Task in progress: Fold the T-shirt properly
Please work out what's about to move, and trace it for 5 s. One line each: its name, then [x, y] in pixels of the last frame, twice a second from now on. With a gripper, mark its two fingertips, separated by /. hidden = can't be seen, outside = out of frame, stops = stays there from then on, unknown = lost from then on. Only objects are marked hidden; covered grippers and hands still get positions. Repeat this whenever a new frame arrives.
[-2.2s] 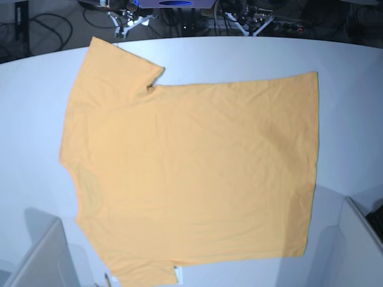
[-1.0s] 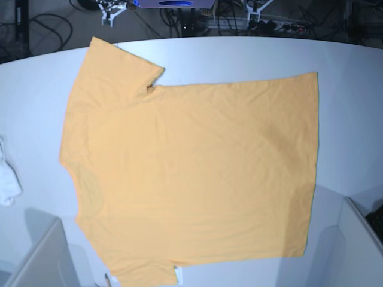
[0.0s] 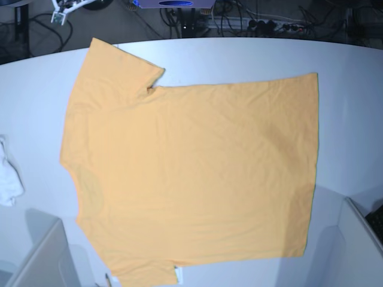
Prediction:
orange T-shirt: [186, 166] [186, 166] [186, 166] [186, 166] [186, 166] [186, 166] [186, 166] [186, 166] [186, 166] [186, 158] [186, 152]
robot's left gripper: outside [274, 40]/[274, 40] [306, 57]/[294, 58] [328, 68]/[308, 73] [329, 70]/[309, 76] [330, 66]/[316, 76] [323, 66]/[308, 76] [306, 82]/[297, 93] [301, 91]/[301, 92] [296, 80]/[296, 80] [308, 81]/[308, 81]
robot's right gripper: [69, 12]/[69, 12] [50, 77]/[50, 77] [68, 99]/[51, 92] [77, 93]/[65, 86] [89, 92]/[76, 86] [88, 88]/[82, 85] [88, 87]/[88, 87] [88, 87]/[88, 87] [88, 87]/[88, 87] [82, 79]/[81, 79] [79, 66]/[78, 66]

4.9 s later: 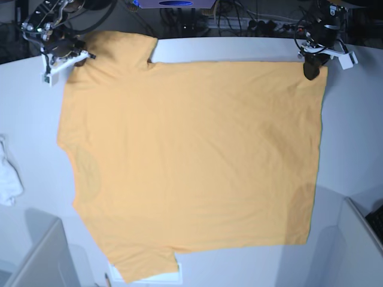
orange T-shirt: [186, 152] [184, 155] [185, 163] [187, 174] [188, 181] [187, 183] [189, 185] [190, 186] stops
robot's left gripper: [309, 78]/[309, 78] [311, 100]/[311, 100] [305, 120]/[305, 120] [307, 130]/[306, 130] [312, 140]/[311, 140] [314, 145]/[313, 145] [314, 154]/[314, 154] [318, 157]/[318, 158] [337, 164]/[324, 179] [344, 119]/[335, 135] [333, 108]/[325, 124]
robot's right gripper: [78, 66]/[78, 65] [80, 84]/[80, 84] [74, 117]/[74, 117] [69, 148]/[69, 147] [80, 162]/[80, 162] [86, 177]/[86, 177] [95, 191]/[95, 191] [96, 188]/[96, 188] [62, 189]/[57, 181] [59, 150]/[53, 137] [75, 140]/[70, 126]

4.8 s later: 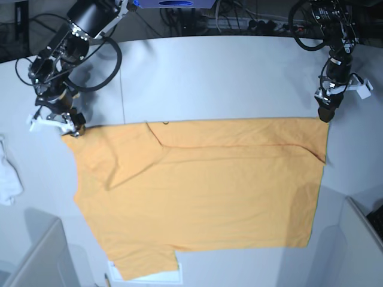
orange T-shirt: [192, 187] [192, 187] [192, 187] [193, 177] [193, 166] [194, 152] [194, 138] [193, 128] [193, 124] stops
robot's left gripper: [334, 106]/[326, 121] [332, 114]/[325, 130] [328, 125]/[324, 134] [318, 136]/[317, 137] [344, 146]/[344, 146] [337, 102]/[337, 102] [339, 88]/[339, 88] [337, 67]/[336, 68] [336, 66]/[335, 67] [358, 62]/[347, 74] [358, 120]/[342, 129]
robot's right gripper: [74, 138]/[68, 124] [76, 147]/[72, 133] [75, 149]/[72, 136] [73, 139]/[72, 138] [57, 155]/[57, 154] [64, 108]/[64, 107] [63, 86]/[62, 85] [61, 75]/[61, 75] [63, 72]/[62, 72] [43, 84]/[38, 70] [50, 150]/[42, 138]

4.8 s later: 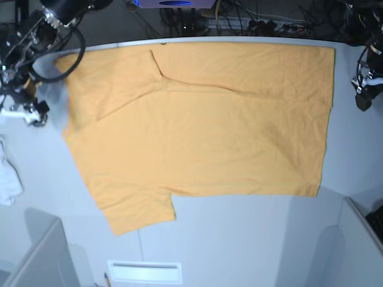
robot's left gripper: [372, 96]/[360, 108] [346, 134]/[329, 142] [348, 138]/[331, 146] [347, 134]/[331, 142] [347, 134]/[331, 143] [353, 146]/[337, 156] [341, 188]/[325, 197] [319, 192]/[301, 198] [310, 190]/[309, 190] [303, 194]/[302, 194] [318, 186]/[317, 186]
robot's right gripper: [37, 124]/[30, 111] [71, 179]/[62, 169] [81, 205]/[71, 196] [91, 202]/[80, 195] [103, 202]/[94, 198] [97, 198]/[97, 198] [98, 199]/[97, 198] [98, 198]/[97, 198] [97, 198]/[97, 198] [92, 207]/[91, 207] [92, 203]/[91, 203]

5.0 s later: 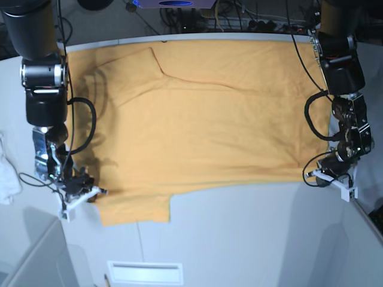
orange T-shirt: [191, 120] [192, 117] [195, 110] [194, 104] [193, 96] [193, 91] [192, 90] [192, 88] [192, 87] [193, 87] [191, 92]
robot's left gripper: [318, 186]/[317, 186] [314, 182]/[313, 183] [322, 174]/[321, 174] [317, 161]/[316, 161] [315, 155]/[313, 155] [330, 136]/[328, 136] [325, 112]/[324, 112] [324, 103]/[323, 103] [324, 99]/[322, 99] [335, 103]/[313, 101] [321, 99]/[321, 99]
robot's right gripper: [92, 203]/[91, 203] [86, 198]/[86, 198] [72, 183]/[72, 183] [61, 169]/[60, 169] [53, 153]/[53, 153] [52, 137]/[52, 137] [55, 113]/[55, 113] [62, 103]/[62, 103] [69, 89]/[68, 89] [57, 96]/[47, 91] [82, 95]/[81, 95]

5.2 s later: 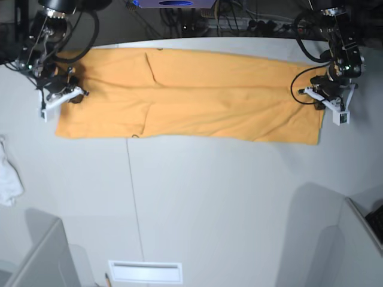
orange T-shirt: [189, 95] [184, 132] [182, 129] [181, 126] [181, 126] [181, 126] [181, 127] [180, 127] [178, 128] [175, 128] [170, 127]
robot's left gripper: [315, 105]/[314, 105] [307, 130]/[307, 130] [312, 131]/[312, 131] [338, 144]/[338, 144] [338, 115]/[313, 117] [325, 123]/[303, 125] [304, 123]/[297, 123] [317, 127]/[316, 127] [299, 135]/[297, 135] [250, 137]/[248, 136] [220, 134]/[218, 133]
robot's right gripper: [77, 101]/[77, 101] [70, 143]/[70, 143] [61, 141]/[60, 141] [44, 160]/[44, 160] [52, 150]/[52, 150] [54, 146]/[54, 146] [54, 146]/[54, 146] [67, 140]/[67, 140] [73, 131]/[73, 131] stops

